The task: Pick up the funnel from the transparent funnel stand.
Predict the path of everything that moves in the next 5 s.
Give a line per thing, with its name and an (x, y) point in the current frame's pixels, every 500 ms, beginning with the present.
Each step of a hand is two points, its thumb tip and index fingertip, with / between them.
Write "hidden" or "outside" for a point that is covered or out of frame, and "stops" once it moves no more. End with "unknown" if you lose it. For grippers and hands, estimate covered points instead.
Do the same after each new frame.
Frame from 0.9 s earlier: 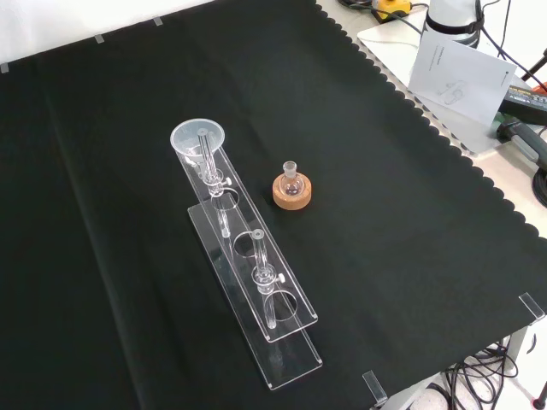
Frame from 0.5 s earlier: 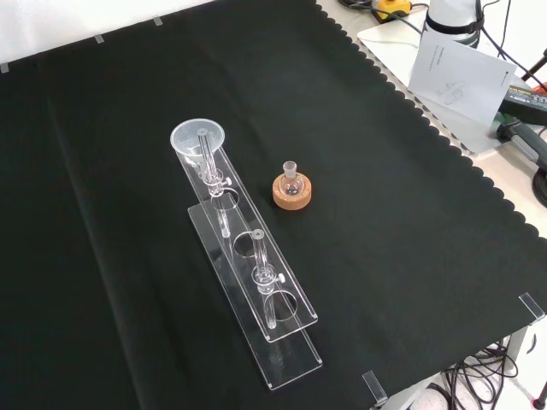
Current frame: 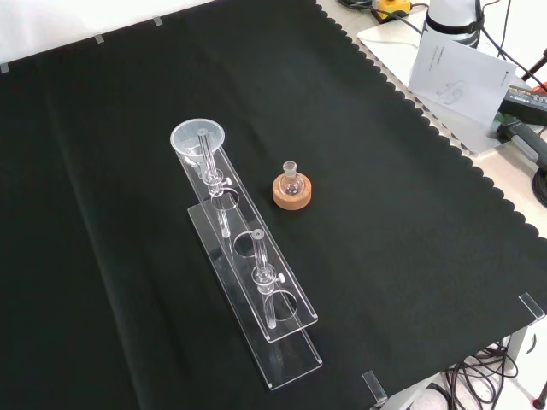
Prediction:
robot hand: outside outside (264, 6)/(190, 0) (258, 41)/(184, 28) (259, 78)/(179, 63) (258, 100)/(175, 88) (252, 121)/(167, 113) (245, 143)/(160, 138) (243, 150)/(160, 147) (240, 154)/(159, 153) (234, 156)/(159, 154)

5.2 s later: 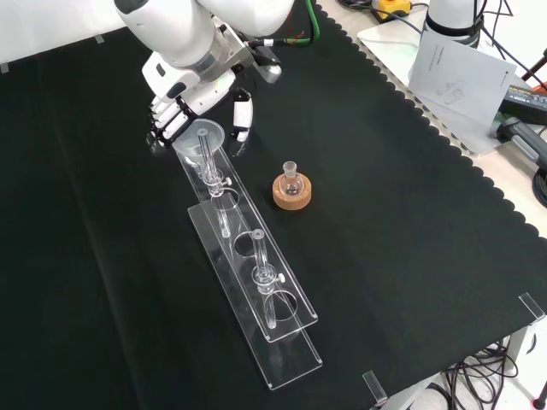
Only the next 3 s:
translucent plastic funnel: (198, 143) (199, 143) (200, 141) (201, 128) (205, 103) (224, 72) (247, 61)
robot hand: (232, 156)/(158, 155) (228, 157)/(160, 156) (227, 155)/(161, 152) (228, 145)/(161, 138) (232, 121)/(163, 109) (252, 92)/(180, 75) (273, 80)/(203, 61)

